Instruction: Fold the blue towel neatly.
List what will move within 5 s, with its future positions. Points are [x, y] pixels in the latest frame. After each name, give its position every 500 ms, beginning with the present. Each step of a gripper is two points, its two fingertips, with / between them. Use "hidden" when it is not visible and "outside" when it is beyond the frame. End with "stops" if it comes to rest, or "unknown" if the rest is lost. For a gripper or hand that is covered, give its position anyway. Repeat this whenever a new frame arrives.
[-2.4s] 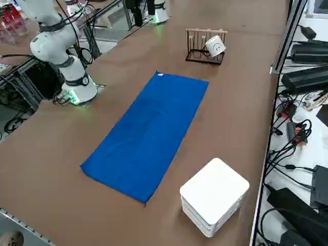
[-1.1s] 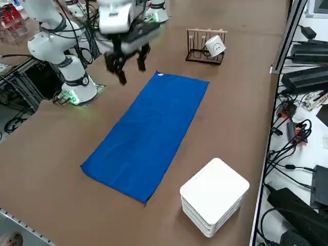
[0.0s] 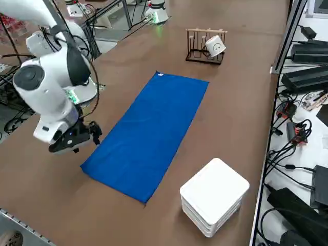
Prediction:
blue towel: [147, 135] [147, 135] [147, 135] [147, 135] [147, 135] [147, 135] [147, 135] [149, 133] [154, 129] [158, 124] [162, 115]
gripper: [76, 150]/[98, 142] [73, 162]/[94, 154] [75, 167]/[95, 160] [74, 170]/[94, 163] [76, 172]/[94, 165] [80, 171]/[92, 167] [85, 167]/[85, 167] [87, 162]/[88, 162] [109, 140]/[110, 140] [132, 113]/[133, 113] [148, 94]/[149, 94]

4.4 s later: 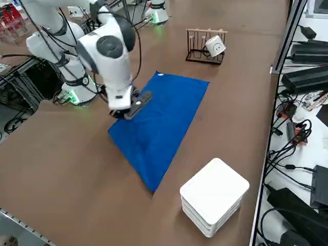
blue towel: [157, 126] [161, 116] [164, 110] [166, 105] [167, 102] [168, 100] stops
gripper: [127, 118]/[127, 118] [145, 98]/[145, 98] [156, 82]/[156, 82] [160, 72]/[160, 72] [159, 67]/[159, 67] [161, 64]/[161, 63] [161, 63]/[161, 63] [161, 64]/[161, 64] [160, 66]/[160, 65] [159, 66]/[159, 65] [159, 68]/[158, 61]

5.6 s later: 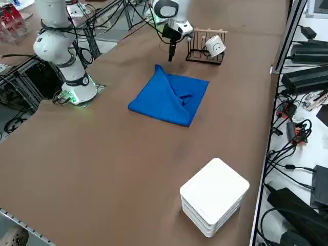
gripper: [170, 61]/[171, 52] [180, 67]/[183, 57] [187, 81]/[186, 71] [189, 92]/[186, 81] [189, 97]/[185, 86] [187, 99]/[183, 88] [185, 101]/[182, 90] [183, 100]/[180, 91] [180, 99]/[179, 92] [182, 96]/[181, 94] [187, 90]/[187, 90]

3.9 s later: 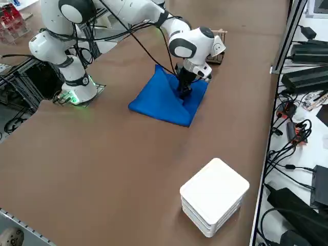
gripper: [181, 99]/[179, 92] [181, 97]/[180, 94] [186, 91]/[186, 91] [188, 87]/[188, 87] [189, 84]/[189, 83] [194, 77]/[194, 77] [197, 74]/[197, 74] [200, 72]/[200, 72] [203, 73]/[203, 72] stops

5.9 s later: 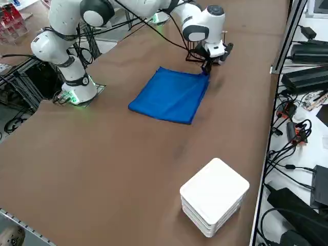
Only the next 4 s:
gripper: [207, 74]/[209, 71] [208, 76]/[215, 65] [208, 73]/[215, 63] [208, 64]/[215, 53] [198, 56]/[205, 46] [190, 42]/[197, 32] [181, 37]/[188, 29] [164, 38]/[174, 27] [151, 27]/[162, 16]

